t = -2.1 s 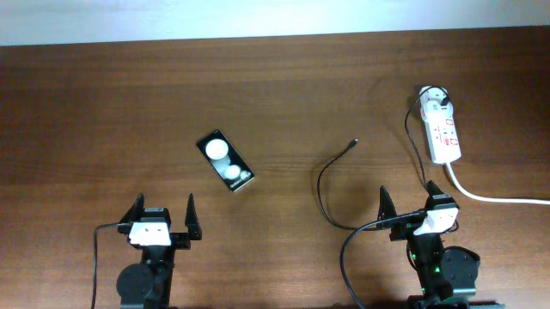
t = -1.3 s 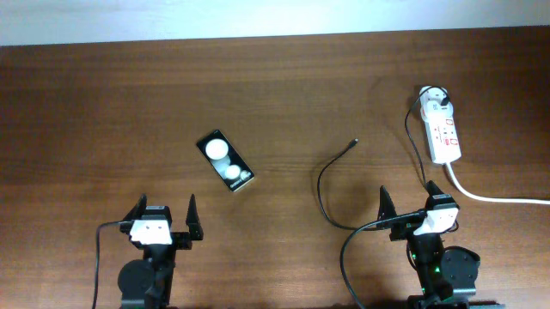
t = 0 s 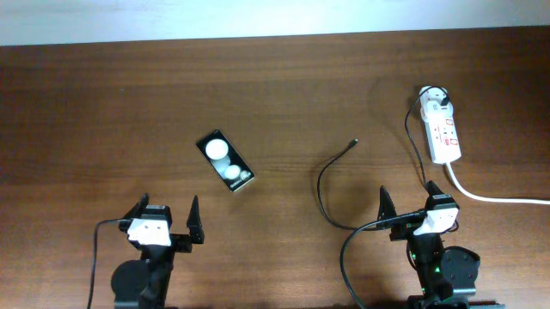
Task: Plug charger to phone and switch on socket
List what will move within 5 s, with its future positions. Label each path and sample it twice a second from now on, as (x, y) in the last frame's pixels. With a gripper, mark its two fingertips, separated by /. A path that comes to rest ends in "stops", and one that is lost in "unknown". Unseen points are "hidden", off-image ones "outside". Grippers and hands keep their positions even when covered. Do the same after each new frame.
black smartphone: (225, 160) (225, 160) (225, 160) (225, 160) (225, 162) (225, 163) (227, 164) (216, 131) (211, 125) (216, 157) (239, 144)
robot's left gripper: (149, 195)/(195, 198) (158, 137)/(203, 138) (197, 160)/(231, 137) (208, 169)/(238, 147) (212, 167)/(234, 152) (210, 166)/(240, 155) (214, 165)/(239, 158) (207, 129)/(236, 121) (140, 106)/(183, 94) (188, 162)/(220, 149) (229, 153)/(242, 129)

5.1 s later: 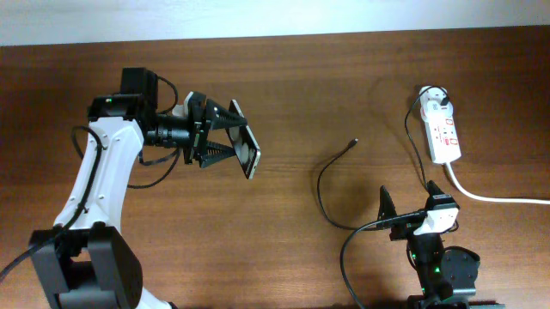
black smartphone: (244, 139) (244, 137) (244, 135) (229, 150) (235, 155) (262, 156) (283, 160) (291, 159) (287, 157) (278, 161) (270, 166)
robot's left gripper: (236, 149)/(244, 123) (241, 147)/(246, 118) (241, 146)/(246, 117) (207, 162)/(227, 142) (225, 160)/(243, 137) (248, 163)/(266, 139) (282, 169)/(302, 146) (274, 167)/(301, 136) (138, 214)/(167, 181) (251, 177)/(254, 147) (270, 161)/(271, 151)
robot's right gripper: (384, 187)/(428, 182) (384, 187)/(428, 182) (384, 187)/(428, 182) (380, 187)/(421, 182) (349, 208)/(363, 206) (275, 168)/(300, 166) (284, 165)/(295, 164) (293, 163)/(293, 163) (286, 161)/(286, 161) (283, 164)/(283, 164) (271, 169)/(271, 170)

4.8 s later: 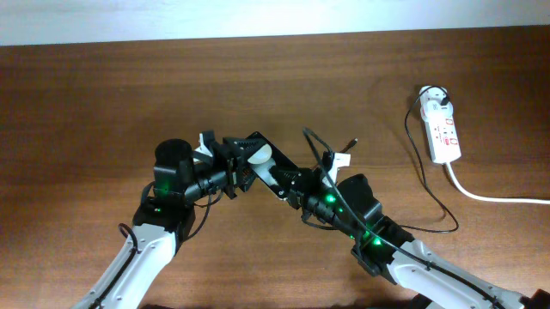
black smartphone: (271, 167) (270, 166) (246, 175) (237, 182) (237, 184) (240, 178) (246, 165) (252, 152) (255, 146) stops
black charging cable: (391, 185) (391, 185) (391, 185) (391, 185) (391, 185) (389, 185) (386, 190) (379, 199) (375, 205) stops
robot's left gripper: (263, 161)/(263, 143) (271, 158)/(271, 156) (232, 149)/(232, 148) (238, 176)/(238, 176) (238, 177)/(238, 177) (238, 179)/(238, 179) (254, 138)/(254, 138) (259, 141)/(259, 141) stops
robot's right gripper: (271, 170)/(271, 171) (272, 167)/(272, 168) (284, 184)/(309, 204) (332, 137)/(365, 149) (335, 147)/(351, 154) (334, 160)/(335, 160) (318, 193)/(319, 193) (281, 209)/(281, 209) (276, 206)/(276, 206) stops

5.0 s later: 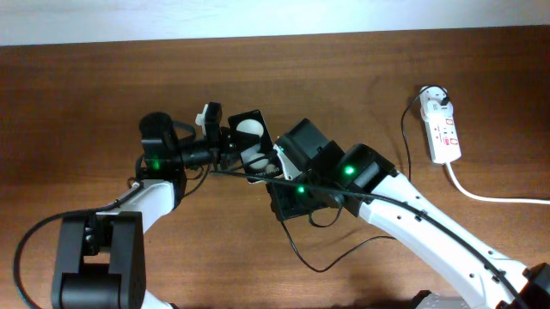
black smartphone: (255, 146) (254, 145) (253, 143) (252, 143) (252, 143) (254, 144) (267, 147) (280, 150) (281, 153) stops
robot's left gripper: (259, 143)/(259, 142) (258, 142)/(258, 142) (256, 138)/(256, 138) (259, 138)/(259, 137) (258, 142)/(258, 141) (259, 141)/(259, 141) (300, 125)/(300, 125) (298, 143)/(298, 143) (276, 152)/(282, 150) (261, 149)/(290, 142) (182, 118)/(224, 109)
robot's right gripper: (274, 207)/(274, 207) (275, 205)/(275, 205) (271, 198)/(271, 198) (282, 202)/(292, 200) (270, 194)/(281, 189) (261, 195)/(276, 188) (429, 227)/(491, 201) (423, 226)/(484, 203) stops

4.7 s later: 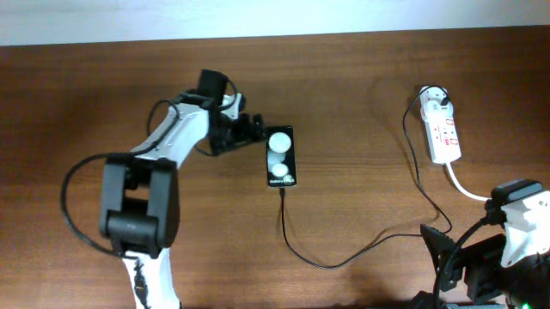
robot's left gripper: (237, 145)/(268, 136) (137, 148)/(190, 139) (75, 294)/(138, 278) outside/(131, 307) outside (98, 219)/(146, 203) (139, 200)/(180, 191) (150, 199)/(193, 196) (137, 198)/(182, 193) (144, 195)/(190, 196) (145, 195)/(191, 196)
robot's right gripper: (423, 226)/(484, 203) (422, 226)/(484, 203) (422, 226)/(484, 203) (422, 226)/(484, 203) (418, 213)/(480, 190) (417, 195)/(480, 173) (417, 198)/(480, 176) (353, 163)/(411, 159) (368, 140)/(418, 167) (403, 152)/(455, 179) (459, 119)/(459, 119)

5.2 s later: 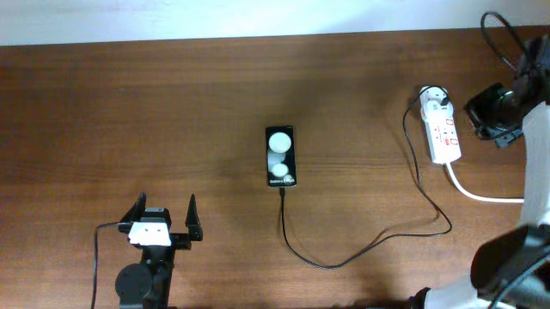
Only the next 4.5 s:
robot's right gripper: (473, 122)/(473, 123) (457, 121)/(457, 121) (449, 118)/(449, 118) (448, 148)/(448, 148) (414, 151)/(463, 170) (433, 168)/(486, 188) (419, 176)/(460, 187) (409, 178)/(448, 188) stops

